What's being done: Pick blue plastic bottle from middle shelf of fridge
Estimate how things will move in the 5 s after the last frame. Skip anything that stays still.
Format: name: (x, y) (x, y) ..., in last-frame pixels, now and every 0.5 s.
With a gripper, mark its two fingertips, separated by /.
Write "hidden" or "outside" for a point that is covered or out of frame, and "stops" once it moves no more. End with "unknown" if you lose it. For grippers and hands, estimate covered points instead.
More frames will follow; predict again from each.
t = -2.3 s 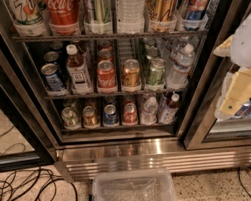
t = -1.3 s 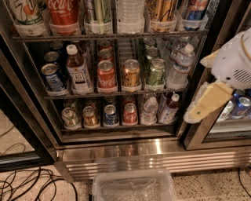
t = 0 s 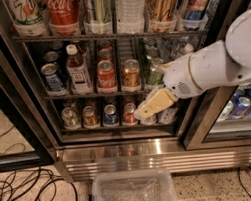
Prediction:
robot gripper with yellow fingers: (136, 115)/(159, 67) (108, 122)/(138, 74) (82, 120)/(117, 73) (76, 121)/(115, 76) (71, 121)/(113, 78) (42, 139)/(92, 97) (26, 148)/(82, 108) (20, 151)/(79, 113) (21, 152)/(81, 115) (23, 153)/(83, 118) (25, 155)/(84, 122)

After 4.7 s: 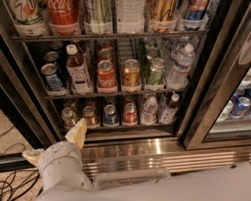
robot gripper with yellow fingers: (24, 153)/(84, 119) (29, 152)/(87, 120) (34, 146)/(92, 117) (37, 140)/(96, 113) (44, 132)/(102, 108) (51, 124)/(108, 103) (52, 117)/(109, 97) (52, 104)/(105, 87) (54, 91)/(104, 80) (56, 84)/(99, 76) (54, 80)/(94, 73)

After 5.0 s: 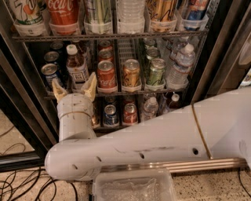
robot gripper with yellow fingers: (54, 80)/(94, 73) (59, 79)/(91, 74) (64, 77)/(92, 73) (65, 75)/(94, 71) (65, 72)/(95, 68) (65, 70)/(94, 67) (64, 68)/(93, 65) (65, 66)/(94, 63) (67, 66)/(91, 64) (66, 66)/(89, 63) (64, 66)/(88, 62)

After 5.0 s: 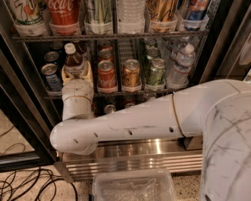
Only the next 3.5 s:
tea bottle with white cap: (76, 69) (75, 68) (74, 69) (73, 72) (71, 74) (70, 79) (69, 90) (70, 93)
tea bottle with white cap: (82, 58) (82, 58) (81, 59) (81, 60) (81, 62) (81, 64) (80, 69) (80, 70)
robot gripper with yellow fingers: (64, 66)/(88, 62) (63, 66)/(87, 61) (62, 67)/(86, 62) (60, 68)/(85, 63) (58, 70)/(84, 65) (55, 75)/(83, 71) (54, 88)/(82, 85) (55, 91)/(84, 88)

